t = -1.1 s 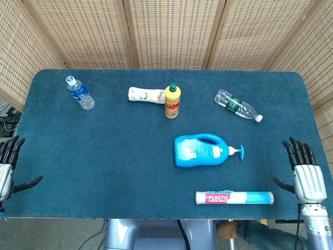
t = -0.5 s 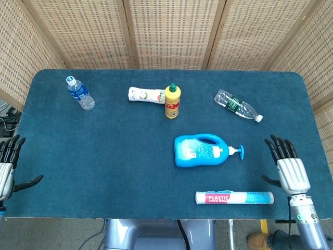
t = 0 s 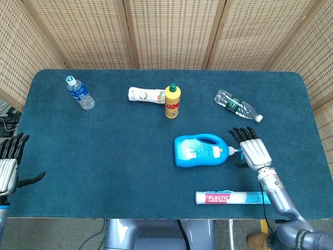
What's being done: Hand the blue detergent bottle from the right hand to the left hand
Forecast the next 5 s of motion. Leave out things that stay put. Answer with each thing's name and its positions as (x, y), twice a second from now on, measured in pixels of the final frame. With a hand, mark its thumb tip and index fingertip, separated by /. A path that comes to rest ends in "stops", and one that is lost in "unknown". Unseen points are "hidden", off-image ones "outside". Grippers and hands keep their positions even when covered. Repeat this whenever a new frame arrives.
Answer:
blue detergent pump bottle: (203, 151) (203, 151) (203, 151) (199, 150) (194, 151) (189, 153) (182, 158) (167, 152) (150, 149) (133, 151) (124, 154)
left robot hand: (46, 172)/(29, 135) (46, 172)/(30, 135) (47, 172)/(31, 135) (48, 172)/(32, 135) (48, 172)/(33, 135) (48, 171)/(33, 134) (49, 171)/(35, 134) (53, 167)/(40, 129) (68, 155)/(61, 115) (96, 143)/(100, 109) (120, 132)/(128, 112)
right robot hand: (236, 164)/(229, 131) (232, 164)/(224, 133) (228, 160)/(223, 138) (225, 157)/(222, 141) (223, 156)/(219, 140) (219, 155)/(215, 139) (212, 151)/(210, 137) (201, 144)/(200, 131) (184, 141)/(182, 127) (166, 141)/(162, 127) (156, 143)/(152, 129)

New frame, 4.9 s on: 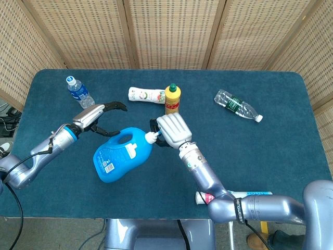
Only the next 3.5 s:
blue detergent pump bottle: (124, 154) (123, 153) (121, 155) (120, 156) (121, 155) (128, 147) (129, 141) (128, 144)
left robot hand: (120, 132)/(127, 110) (122, 133)/(131, 119) (121, 141)/(132, 124) (120, 144)/(135, 130) (124, 140)/(131, 128) (129, 136)/(130, 124) (126, 133)/(125, 120) (119, 140)/(117, 126)
right robot hand: (157, 143)/(152, 129) (154, 143)/(150, 130) (153, 144)/(149, 131) (153, 144)/(149, 130) (154, 143)/(151, 130) (160, 140)/(149, 107) (191, 130)/(185, 89) (237, 132)/(242, 93)

